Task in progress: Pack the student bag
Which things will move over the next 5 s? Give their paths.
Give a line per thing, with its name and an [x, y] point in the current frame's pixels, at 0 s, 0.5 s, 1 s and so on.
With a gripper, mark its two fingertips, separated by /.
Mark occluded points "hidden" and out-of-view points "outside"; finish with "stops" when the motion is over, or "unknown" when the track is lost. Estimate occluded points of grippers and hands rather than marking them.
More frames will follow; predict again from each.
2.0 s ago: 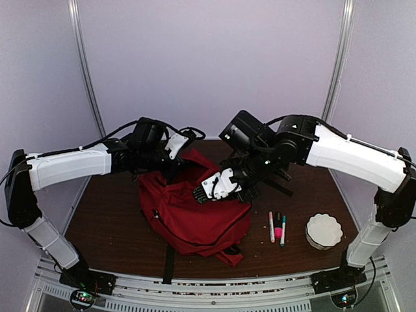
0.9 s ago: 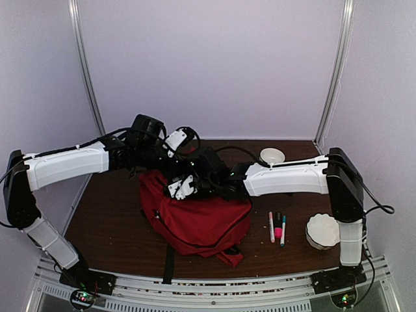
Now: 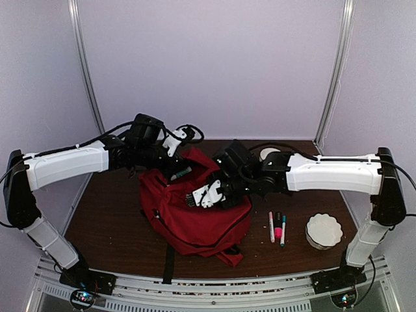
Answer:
white marker with teal cap: [283, 231] [283, 231] [283, 231] [281, 231] [271, 223] [270, 222] [271, 222] [274, 222] [285, 226] stops
black highlighter with pink cap: [278, 225] [278, 225] [278, 225] [277, 225] [267, 221] stops
white marker with pink cap: [272, 227] [272, 227] [272, 227] [271, 227] [260, 223] [259, 222] stops
robot's right gripper: [212, 199]/[207, 184] [256, 204]/[255, 191] [286, 226]/[287, 216] [285, 233]/[286, 223] [274, 225]/[275, 215] [273, 221]/[276, 210] [267, 226]/[271, 214] [268, 227]/[272, 215] [276, 228]/[278, 215] [287, 225]/[282, 214] [292, 225]/[285, 216]

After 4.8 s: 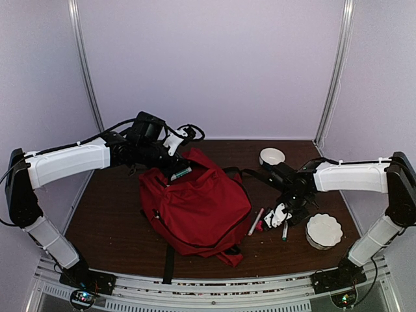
white marker with teal cap: [285, 226] hidden hidden [278, 221] hidden hidden hidden hidden hidden hidden [182, 181]
robot's right gripper: [290, 223]/[283, 214] [288, 228]/[281, 220] [281, 229]/[279, 226] [281, 230]/[280, 227] [242, 192]/[241, 189] [197, 187]/[196, 184] [186, 182]/[184, 179] [183, 179]/[181, 172] [186, 182]/[183, 171] [198, 190]/[196, 175] [263, 239]/[258, 227]

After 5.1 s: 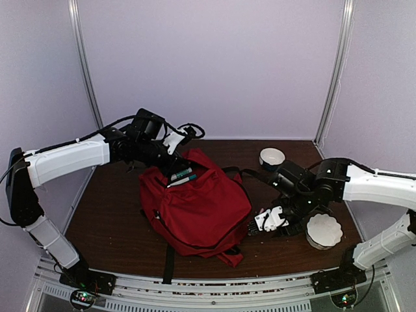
black highlighter with pink cap: hidden [264, 220] [264, 220] [264, 220] [264, 220] hidden [270, 223] [276, 231] [275, 234] [266, 222] [234, 189]
robot's right gripper: [274, 236]/[269, 225] [276, 220]/[272, 211] [274, 211]/[270, 202] [275, 214]/[270, 204] [274, 222]/[269, 213] [270, 223]/[263, 214] [274, 228]/[268, 221] [277, 238]/[273, 230] [276, 239]/[274, 233] [270, 227]/[268, 220] [235, 194]/[233, 186]

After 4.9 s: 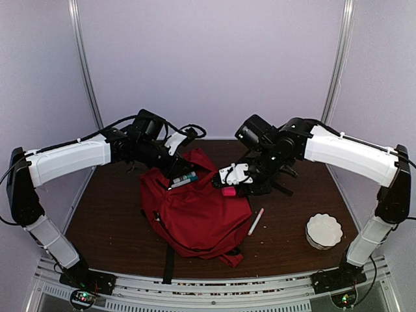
black highlighter with pink cap: [239, 190] hidden hidden hidden hidden hidden hidden [188, 180] stops
robot's right gripper: [240, 196]/[238, 188] [209, 186]/[207, 178] [193, 184]/[189, 176] [187, 181]/[184, 174] [186, 181]/[182, 170] [192, 184]/[188, 173] [209, 187]/[206, 173] [245, 189]/[242, 177] [271, 211]/[267, 204] [264, 216]/[259, 211] [261, 221]/[255, 215]

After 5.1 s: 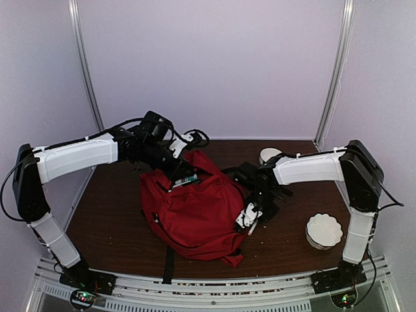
white marker with pink cap: [256, 222] hidden hidden [269, 239] [258, 227] [225, 189] hidden hidden hidden [187, 180] [187, 180]
robot's right gripper: [261, 221]/[256, 216] [272, 231]/[268, 226] [278, 240]/[274, 234] [270, 243]/[268, 238] [261, 227]/[260, 224] [215, 193]/[214, 190] [192, 184]/[191, 182] [189, 182]/[188, 179] [193, 185]/[189, 176] [216, 208]/[212, 196] [247, 251]/[241, 238]

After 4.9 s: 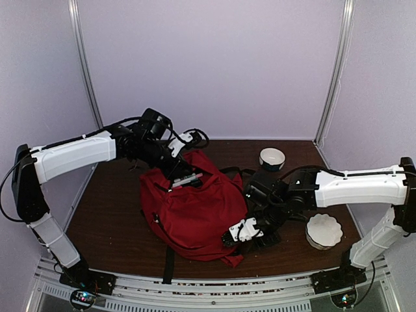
red backpack: [194, 209] [195, 209] [203, 220] [209, 223] [209, 223] [209, 223] [209, 223] [209, 223] [210, 223] [215, 222] [217, 222]
robot's left gripper: [192, 173]/[192, 173] [192, 175]/[193, 175] [200, 186]/[201, 186] [193, 182]/[200, 192] [135, 178]/[151, 180] [144, 203]/[155, 198] [158, 204]/[165, 199] [166, 207]/[169, 205] [167, 205]/[167, 205] [161, 201]/[167, 200] [176, 198]/[186, 208]
robot's right gripper: [248, 252]/[242, 239] [235, 244]/[231, 232] [238, 250]/[237, 249] [258, 268]/[247, 251] [234, 175]/[241, 145] [185, 183]/[191, 168] [177, 210]/[183, 197] [171, 221]/[176, 211] [179, 206]/[179, 206] [194, 195]/[194, 195] [182, 191]/[182, 191]

